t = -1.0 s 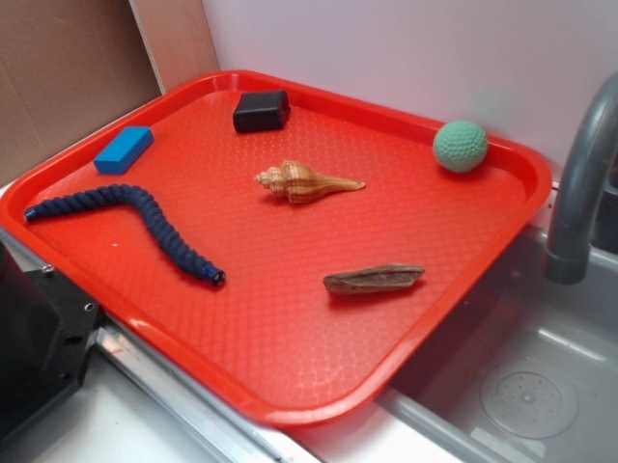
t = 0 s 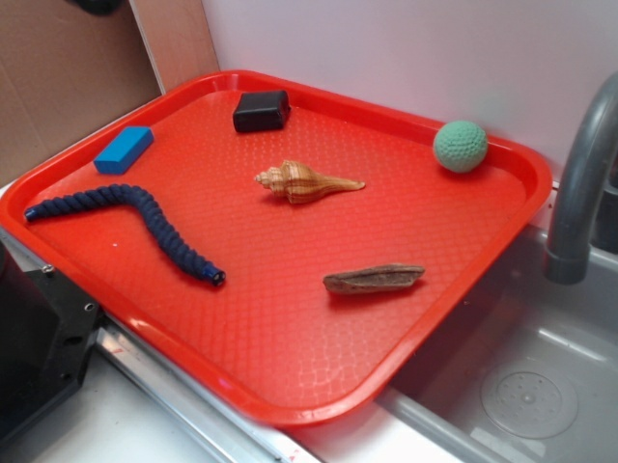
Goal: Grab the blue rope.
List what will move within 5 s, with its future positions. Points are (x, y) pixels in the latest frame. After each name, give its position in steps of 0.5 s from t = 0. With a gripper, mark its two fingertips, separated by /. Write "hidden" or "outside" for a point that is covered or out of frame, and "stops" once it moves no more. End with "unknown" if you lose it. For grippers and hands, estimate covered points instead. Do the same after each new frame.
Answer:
dark blue rope: (142, 201) (142, 201) (142, 201) (142, 201) (142, 201) (142, 200) (144, 200) (132, 205) (120, 210) (125, 211) (120, 220)
black robot gripper: (48, 0)/(100, 12) (55, 103)/(112, 58) (27, 121)/(122, 72) (23, 111)/(118, 65) (29, 112)/(115, 66) (55, 238)/(118, 187) (99, 217)/(147, 170) (95, 226)/(138, 181) (90, 235)/(128, 192) (91, 229)/(116, 201) (80, 232)/(104, 208)

